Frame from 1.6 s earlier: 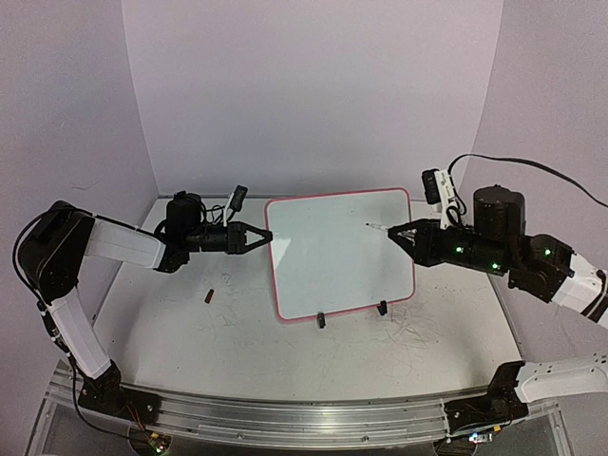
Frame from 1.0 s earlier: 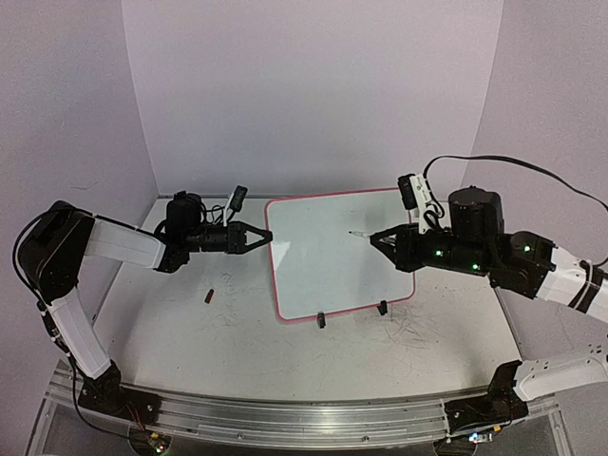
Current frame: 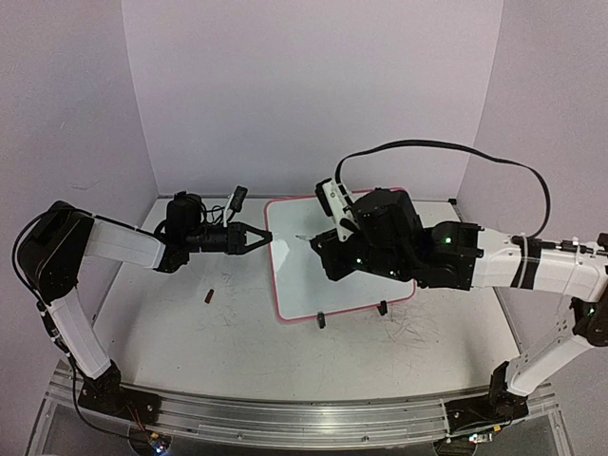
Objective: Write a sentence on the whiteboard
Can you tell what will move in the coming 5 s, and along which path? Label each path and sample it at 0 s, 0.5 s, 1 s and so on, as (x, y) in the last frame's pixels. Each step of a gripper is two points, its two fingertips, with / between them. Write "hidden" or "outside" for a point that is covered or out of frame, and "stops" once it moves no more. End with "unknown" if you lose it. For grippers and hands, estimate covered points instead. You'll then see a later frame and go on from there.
white marker pen: (314, 241) (309, 237) (304, 232) (301, 233) (296, 231) (291, 229) stops
right gripper: (311, 240)/(311, 245) (305, 236)/(305, 240) (300, 231)/(300, 236) (296, 232)/(296, 237) (292, 230)/(291, 234) (287, 228)/(286, 232) (287, 226)/(286, 230) (285, 227)/(284, 231) stops

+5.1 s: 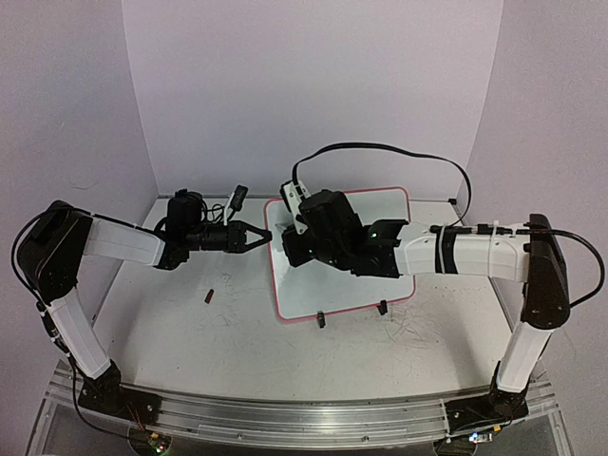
white marker pen: (287, 231) (288, 236) (289, 242) (290, 246) (290, 242) (288, 227) (287, 230) (286, 230) (286, 231) (290, 233) (295, 236)
right gripper: (283, 231)/(282, 235) (285, 236)/(284, 240) (285, 241)/(285, 245) (286, 245)/(285, 249) (287, 241)/(286, 245) (285, 226)/(284, 230) (283, 229)/(282, 233) (282, 230)/(281, 233) (282, 230)/(281, 234) (286, 232)/(285, 236) (291, 235)/(290, 238)

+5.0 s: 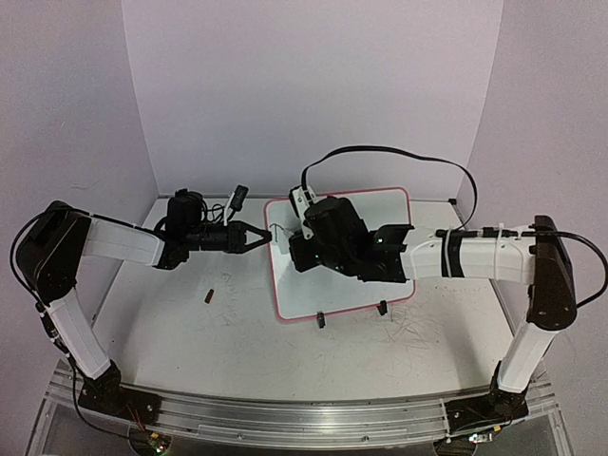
white marker pen: (295, 236) (292, 241) (290, 247) (287, 252) (295, 239) (297, 234) (297, 234) (297, 237) (298, 240) (298, 245) (299, 250)
right gripper: (291, 235)/(290, 238) (288, 240)/(287, 244) (285, 246)/(284, 249) (283, 251)/(282, 255) (291, 237)/(290, 241) (294, 232)/(293, 236) (294, 233)/(293, 237) (294, 236)/(293, 240) (294, 239)/(293, 243) (295, 244)/(294, 248) (295, 249)/(294, 252)

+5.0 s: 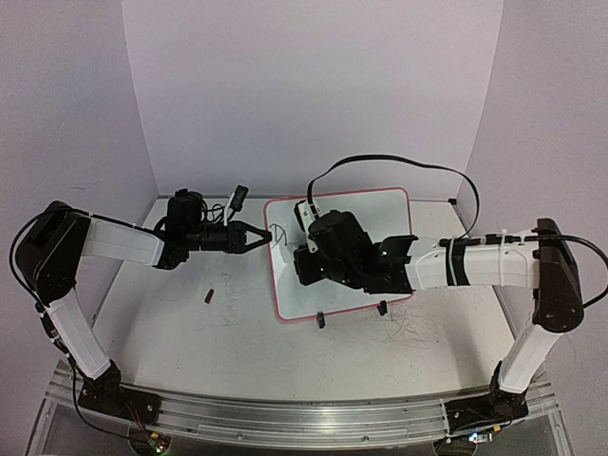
white marker pen: (299, 250) (300, 244) (302, 239) (306, 240) (305, 242) (306, 242) (307, 238) (304, 239) (305, 244) (306, 247) (311, 244)
right gripper: (295, 249)/(295, 253) (296, 243)/(295, 247) (298, 238)/(297, 242) (303, 239)/(302, 242) (301, 242)/(300, 245) (302, 242)/(301, 246) (303, 237)/(302, 241) (301, 238)/(300, 242) (301, 243)/(300, 247) (303, 247)/(302, 250) (309, 242)/(308, 246)

